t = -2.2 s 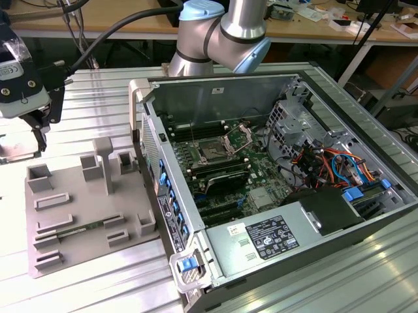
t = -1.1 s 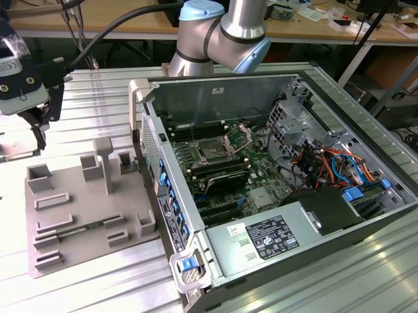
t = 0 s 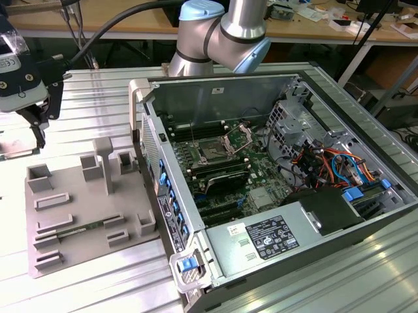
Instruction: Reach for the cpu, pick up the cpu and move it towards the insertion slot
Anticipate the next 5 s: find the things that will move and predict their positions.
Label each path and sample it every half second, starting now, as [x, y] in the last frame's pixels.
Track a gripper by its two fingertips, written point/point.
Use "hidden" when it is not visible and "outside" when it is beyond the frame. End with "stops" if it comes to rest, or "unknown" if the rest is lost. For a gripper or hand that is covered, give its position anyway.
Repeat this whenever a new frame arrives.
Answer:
silver CPU chip: [16, 144] [15, 143] [15, 142] [14, 140] [14, 140] [13, 139] [13, 138] [14, 137] [15, 137] stops
gripper: [42, 139]/[2, 147] [41, 138]/[1, 146] [41, 137]/[0, 144] [41, 136]/[0, 144] [40, 135]/outside [40, 135]/outside [40, 134]/outside [39, 133]/outside [39, 131]/outside [40, 131]/outside [44, 131]/[3, 139]

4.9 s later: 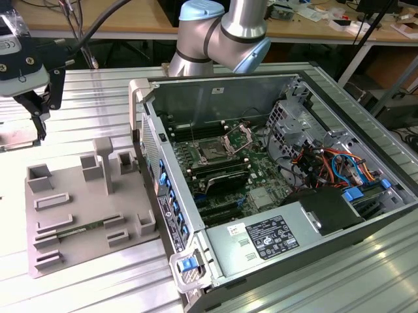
silver CPU chip: [16, 136] [21, 136] [26, 135] [31, 134] [33, 134] [37, 133] [40, 133] [43, 132] [45, 132] stops
gripper: [43, 131]/[2, 139] [47, 131]/[6, 138] [51, 131]/[11, 138] [55, 130]/[15, 137] [58, 130]/[18, 137] [60, 130]/[21, 137] [63, 129]/[25, 136] [66, 129]/[28, 136] [68, 129]/[30, 136] stops

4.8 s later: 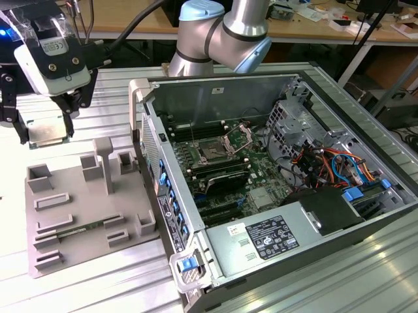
silver CPU chip: [48, 132] [48, 132] [48, 132] [48, 132] [51, 131] [53, 131] [54, 131] [55, 131] [56, 131] [58, 131] [60, 131]
gripper: [70, 129]/[32, 135] [71, 129]/[33, 135] [71, 129]/[33, 135] [72, 129]/[34, 135] [74, 128]/[37, 135] [75, 128]/[38, 135] [77, 128]/[39, 135] [78, 128]/[41, 135] [79, 128]/[42, 135] stops

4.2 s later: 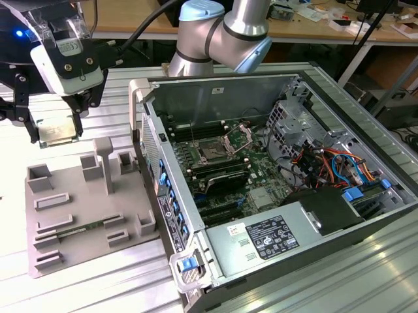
silver CPU chip: [57, 131] [59, 131] [61, 130] [63, 130] [66, 130] [67, 130] [69, 129] [71, 129] [73, 129] [75, 129] [77, 128]
gripper: [79, 128]/[42, 135] [80, 128]/[43, 135] [82, 128]/[45, 134] [85, 127]/[48, 134] [87, 127]/[50, 134] [89, 127]/[53, 133] [91, 127]/[55, 133] [93, 126]/[57, 133] [94, 126]/[58, 133] [96, 126]/[61, 132] [98, 126]/[63, 132]

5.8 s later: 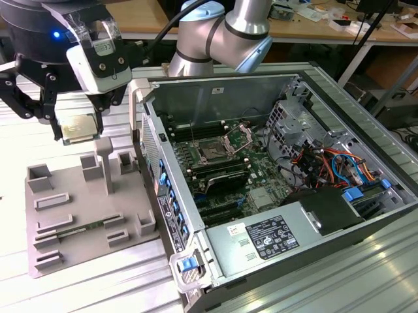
silver CPU chip: [79, 128] [80, 128] [82, 128] [83, 128] [85, 128] [88, 128] [90, 128] [92, 128] [93, 128] stops
gripper: [100, 126]/[64, 132] [101, 126]/[66, 132] [102, 125]/[67, 132] [103, 125]/[68, 132] [106, 125]/[72, 131] [110, 125]/[76, 131] [111, 125]/[77, 131] [112, 125]/[78, 131] stops

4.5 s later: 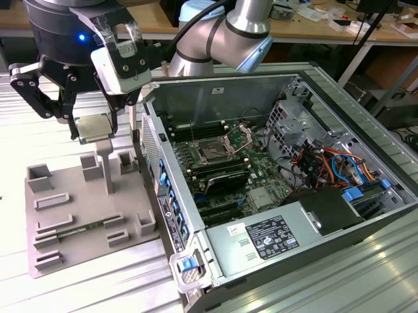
silver CPU chip: [94, 128] [95, 128] [97, 128] [98, 128] [99, 128] [100, 128] [101, 128] [102, 127] stops
gripper: [114, 125]/[80, 131] [114, 125]/[81, 131] [115, 125]/[82, 131] [116, 125]/[83, 131] [118, 125]/[85, 131] [118, 125]/[85, 131] [119, 125]/[86, 131] [120, 125]/[87, 131] [121, 125]/[88, 131] stops

